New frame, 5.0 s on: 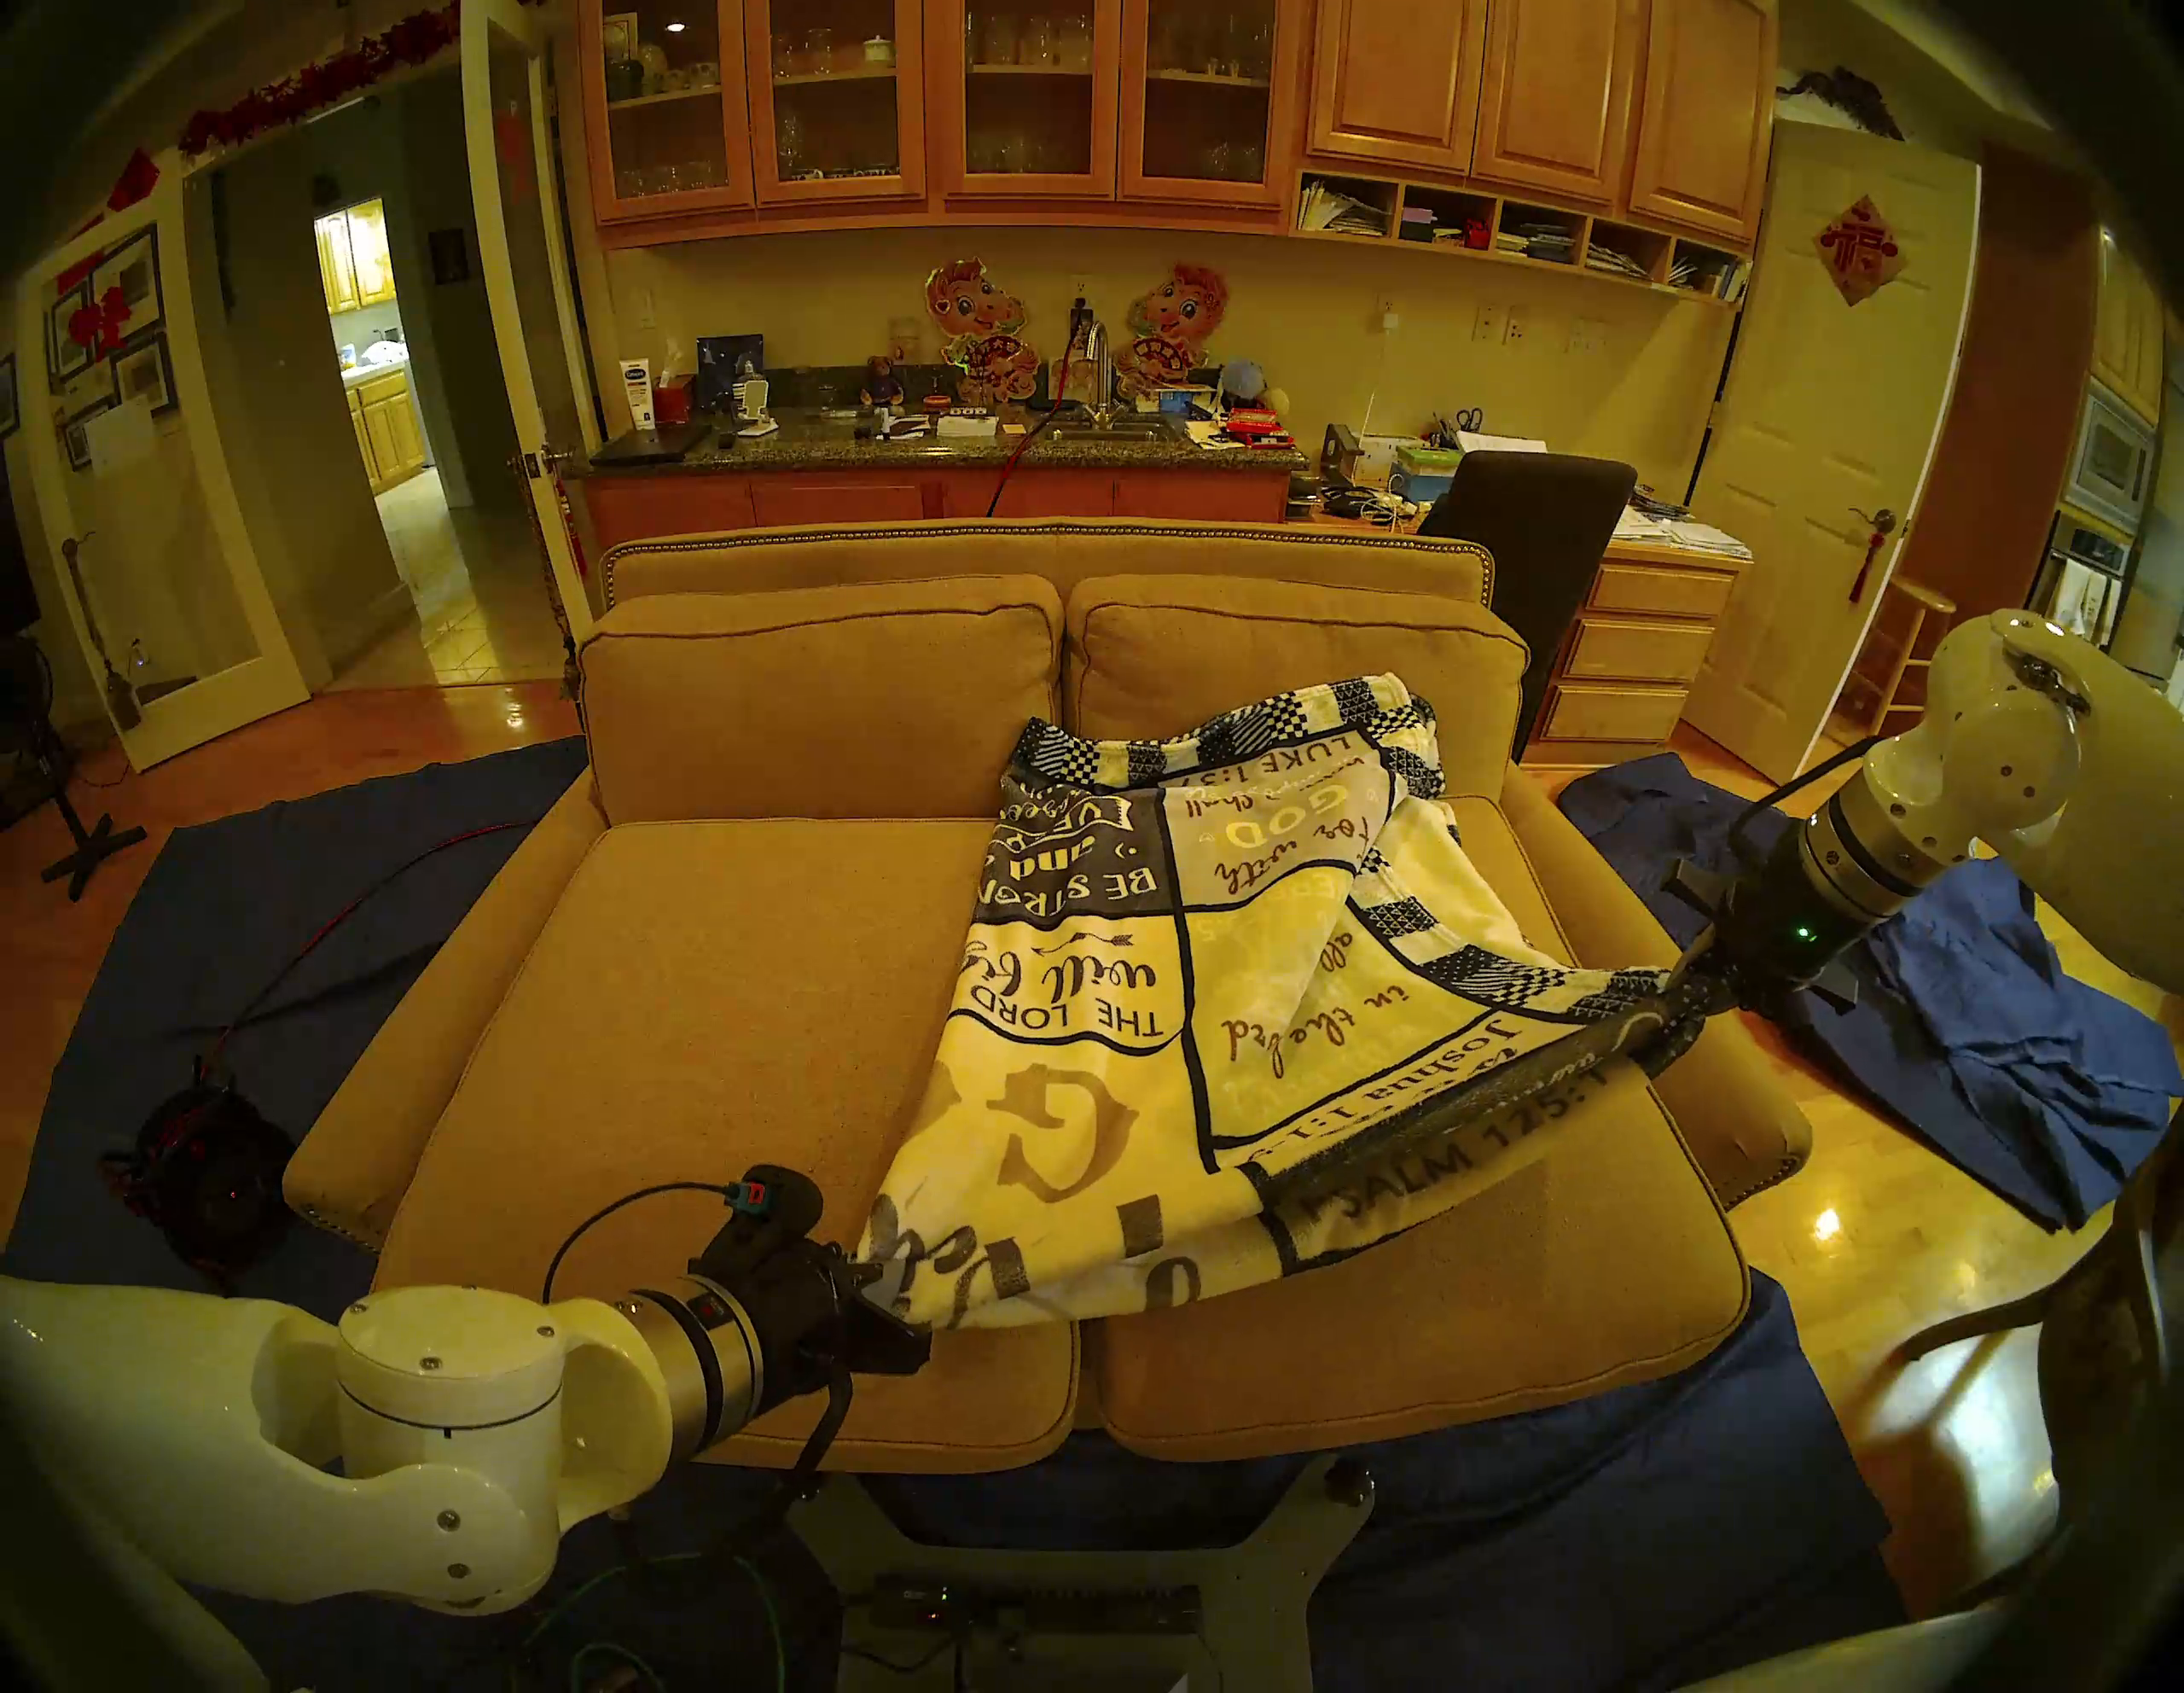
black and white lettered blanket: [1228, 1031] [1202, 1000] [1175, 970] [1155, 943] [1168, 928] [1188, 912] [1208, 899] [1222, 887] stops
robot's left gripper: [860, 1279]/[865, 1280] [797, 1156]/[801, 1158] [720, 1082]/[723, 1083] [716, 1042]/[719, 1043] [753, 1012]/[756, 1013] [783, 956]/[786, 957] [817, 957]/[820, 957] [873, 923]/[876, 923] [900, 895]/[903, 896] [919, 894]/[922, 894] [921, 913]/[927, 914]
robot's right gripper: [1714, 988]/[1708, 984] [1613, 947]/[1608, 943] [1476, 891]/[1471, 887] [1410, 830]/[1406, 825] [1385, 796]/[1382, 791] [1393, 779]/[1391, 774] [1409, 768]/[1407, 764] [1420, 765]/[1418, 760] [1436, 761]/[1434, 757] stops

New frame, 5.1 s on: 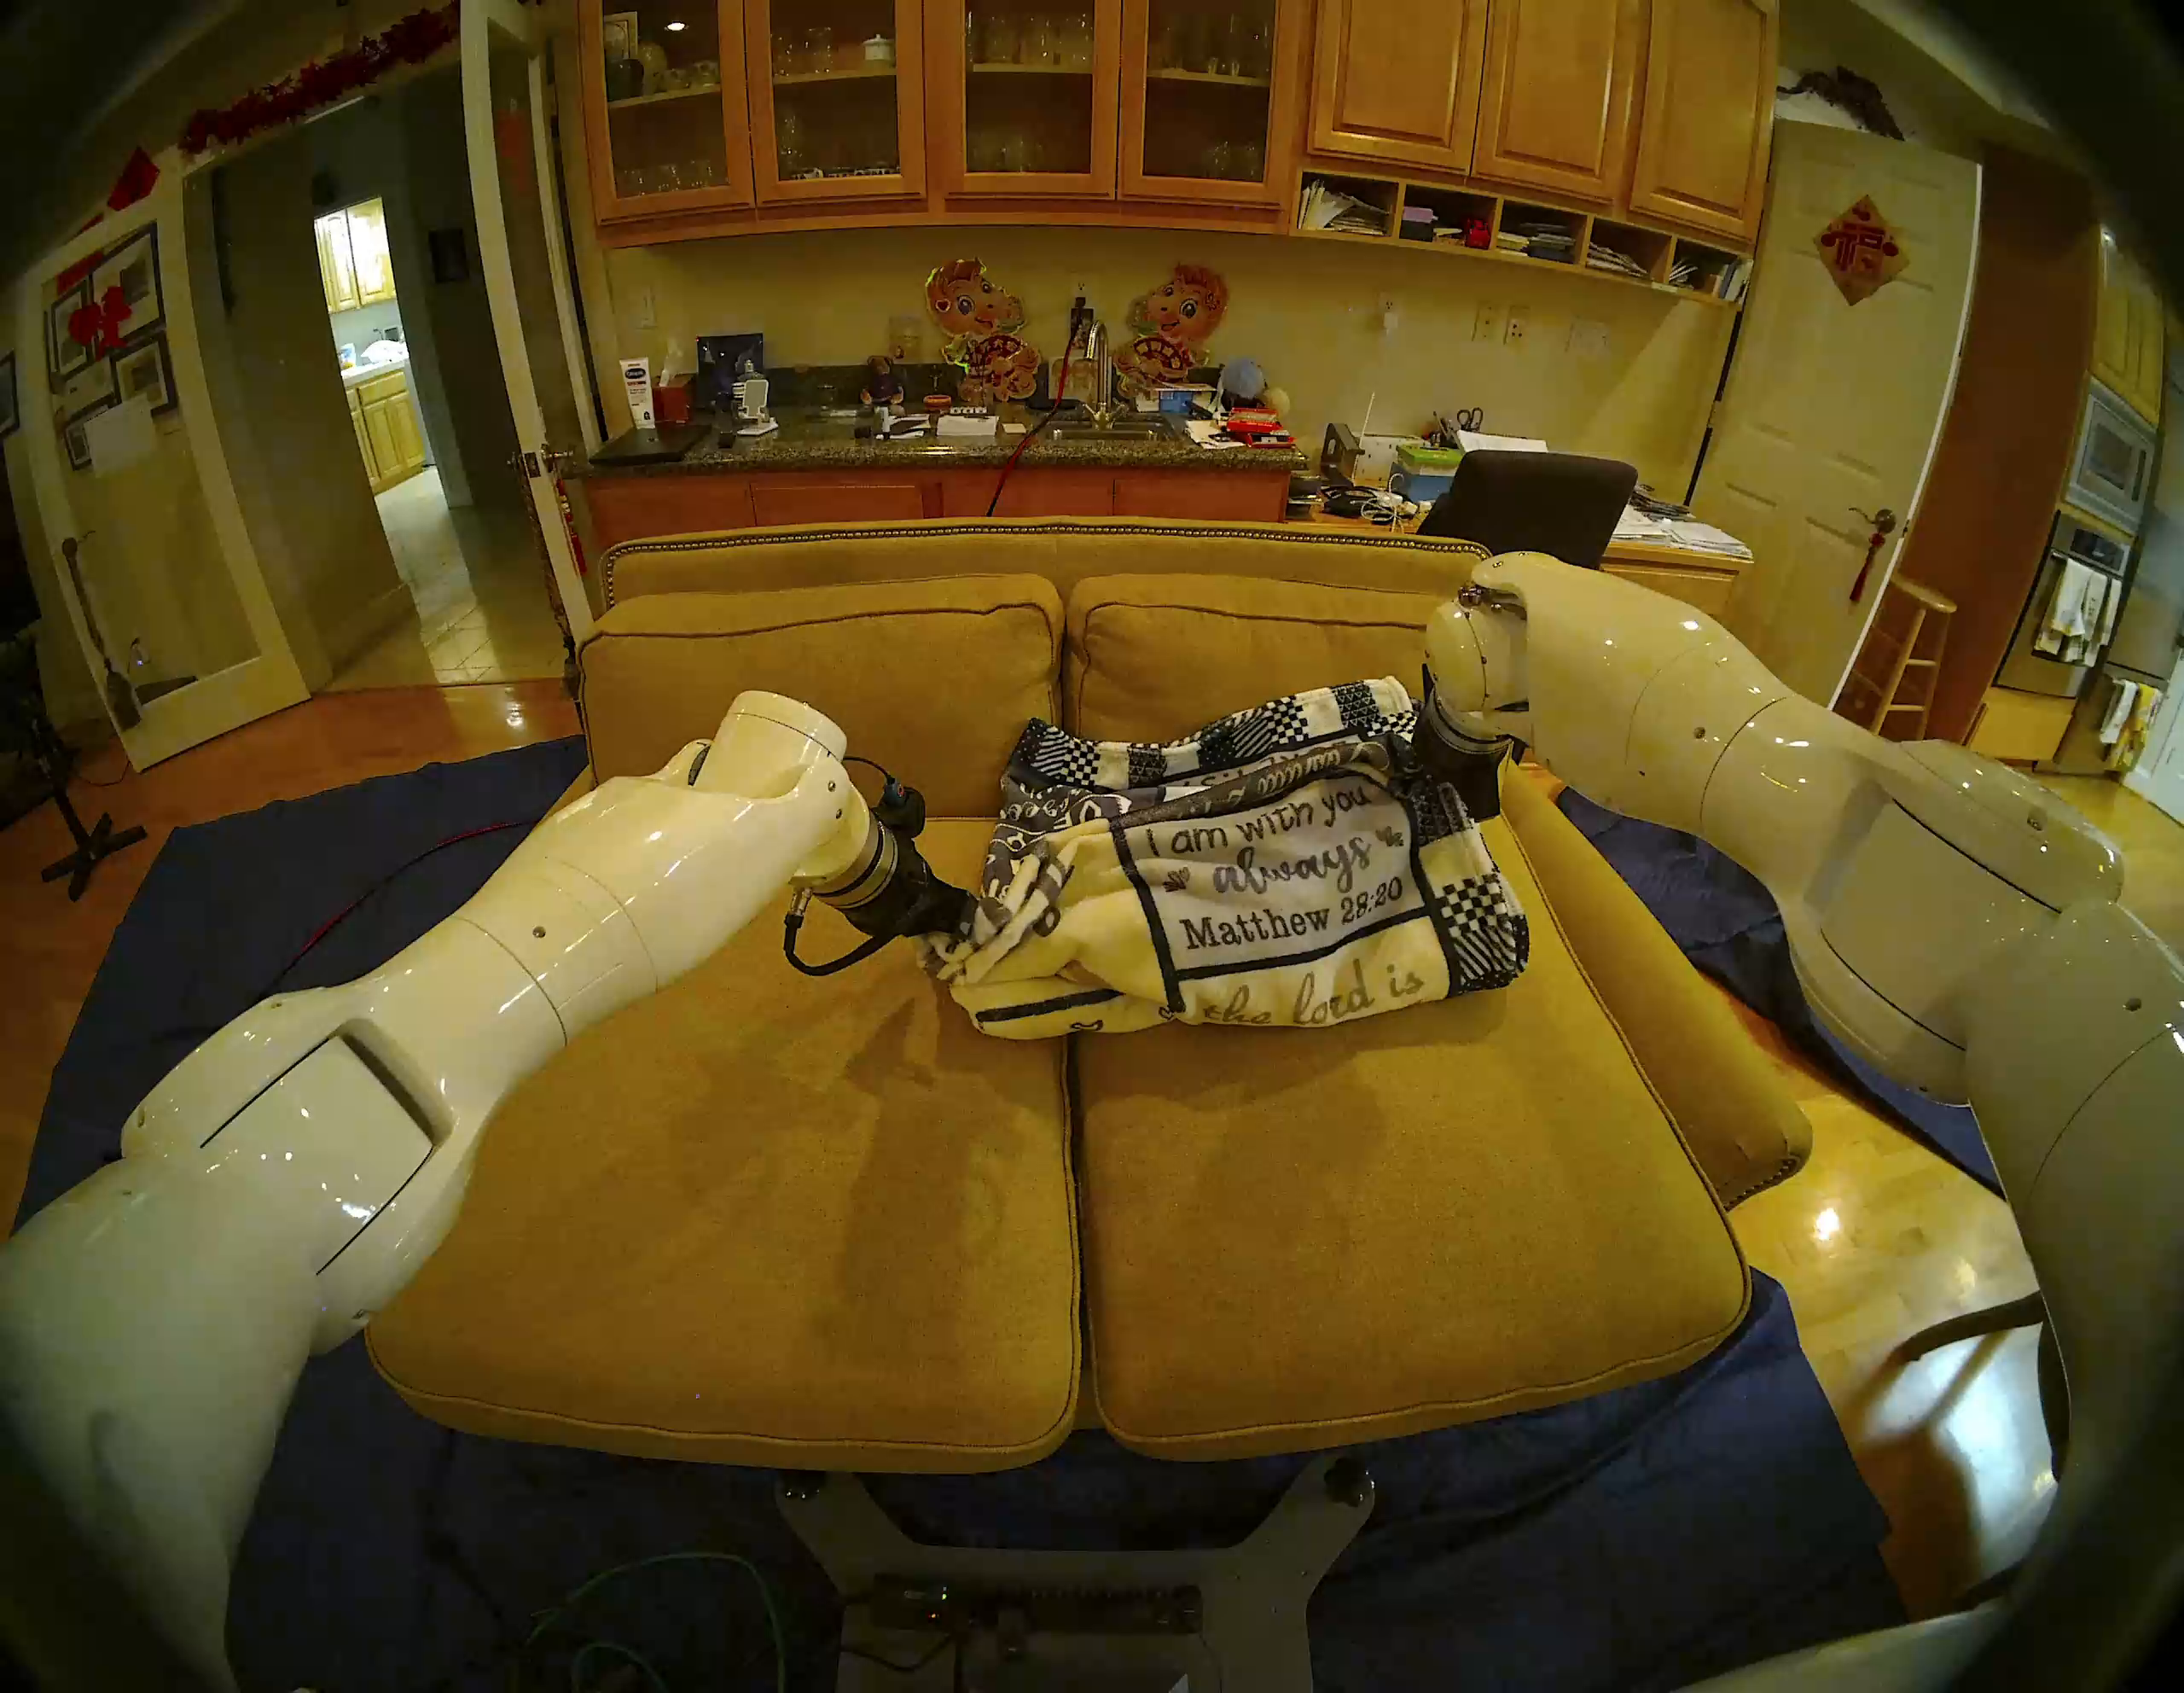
robot's left gripper: [911, 908]/[927, 912] [848, 870]/[923, 892] [816, 806]/[891, 835] [885, 732]/[955, 778] [1004, 808]/[1065, 867] [1026, 846]/[1086, 912] [1060, 889]/[1123, 962] [993, 1019]/[1057, 1094] [855, 1103]/[919, 1179] [836, 1097]/[899, 1175] [827, 1114]/[886, 1194]
robot's right gripper: [1448, 758]/[1446, 754] [1448, 757]/[1446, 753] [1446, 752]/[1445, 748] [1450, 748]/[1449, 744] [1438, 754]/[1436, 750] [1435, 768]/[1426, 754] [1490, 800]/[1442, 735] [1495, 838]/[1443, 776] [1481, 872]/[1424, 813] [1468, 886]/[1405, 828] [1478, 893]/[1411, 834]

